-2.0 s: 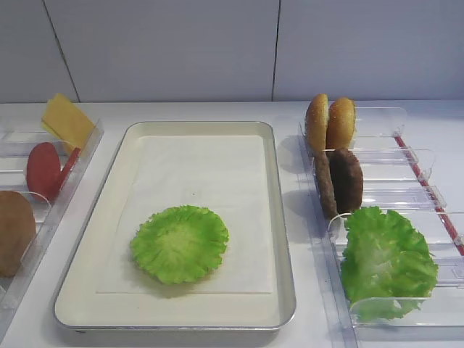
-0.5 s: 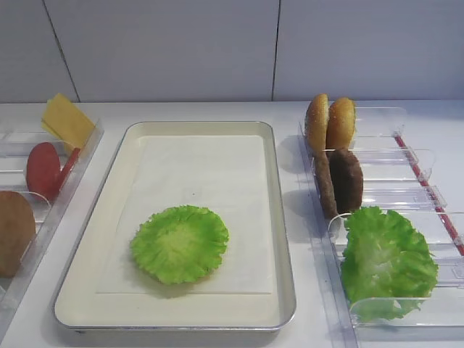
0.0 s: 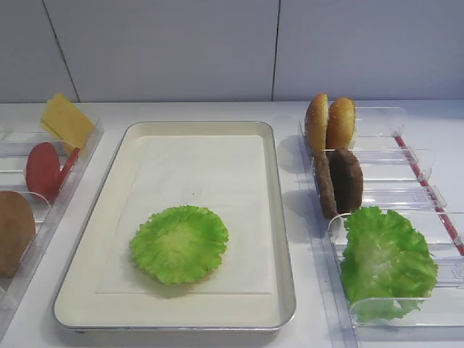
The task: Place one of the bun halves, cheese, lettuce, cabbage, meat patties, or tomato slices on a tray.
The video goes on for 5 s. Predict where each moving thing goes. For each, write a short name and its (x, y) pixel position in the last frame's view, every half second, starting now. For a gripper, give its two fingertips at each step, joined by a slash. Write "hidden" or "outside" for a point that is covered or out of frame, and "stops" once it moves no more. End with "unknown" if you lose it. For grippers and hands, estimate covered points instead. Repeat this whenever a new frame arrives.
robot's left gripper: outside outside outside outside (17, 141)/(53, 154) (51, 148)/(86, 159) (53, 154)/(85, 165) (61, 162)/(92, 172) (68, 160)/(86, 166) (68, 166)/(85, 172) (68, 163)/(80, 168)

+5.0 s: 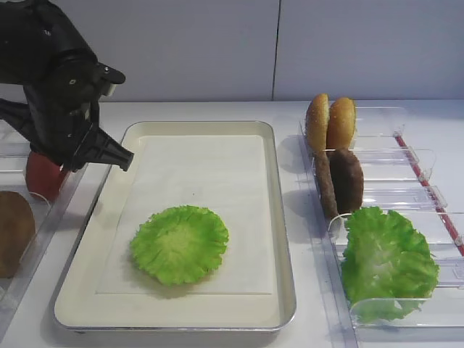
red tomato slice: (63, 173) (62, 173) (61, 170) (81, 145) (123, 141) (148, 142) (161, 161) (164, 184) (167, 196) (175, 205) (176, 213)
robot's left gripper: (68, 163)/(80, 168) (69, 163)/(75, 165) (65, 156)/(71, 159) (90, 128)/(96, 130) (135, 125)/(142, 126) (148, 127)/(153, 124) (154, 158)/(157, 154) (152, 178)/(155, 174) (158, 187)/(162, 183) (165, 198)/(168, 194) (173, 213)/(175, 209)

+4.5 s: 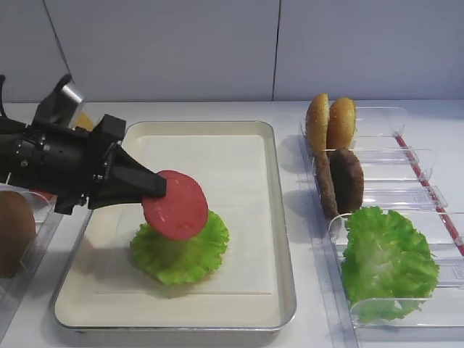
red tomato slice: (175, 204) (176, 213) (178, 221) (178, 226) (175, 230) (172, 235) stops
robot's left gripper: (164, 196)/(167, 192) (173, 212)/(176, 208) (169, 215)/(172, 212) (168, 215)/(171, 212) (166, 220)/(171, 214) (158, 227)/(179, 207) (151, 223)/(173, 207) (130, 198)/(156, 187) (86, 144)/(116, 141) (17, 117)/(53, 124) outside/(36, 95)

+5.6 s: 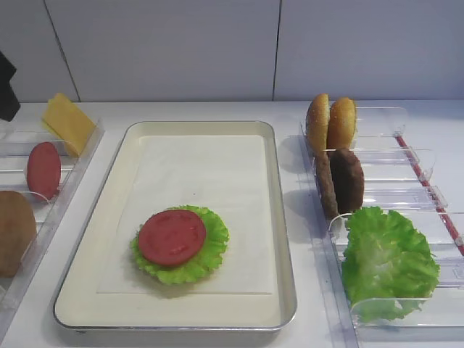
robot's left gripper: outside/(7, 116) outside outside outside outside stops

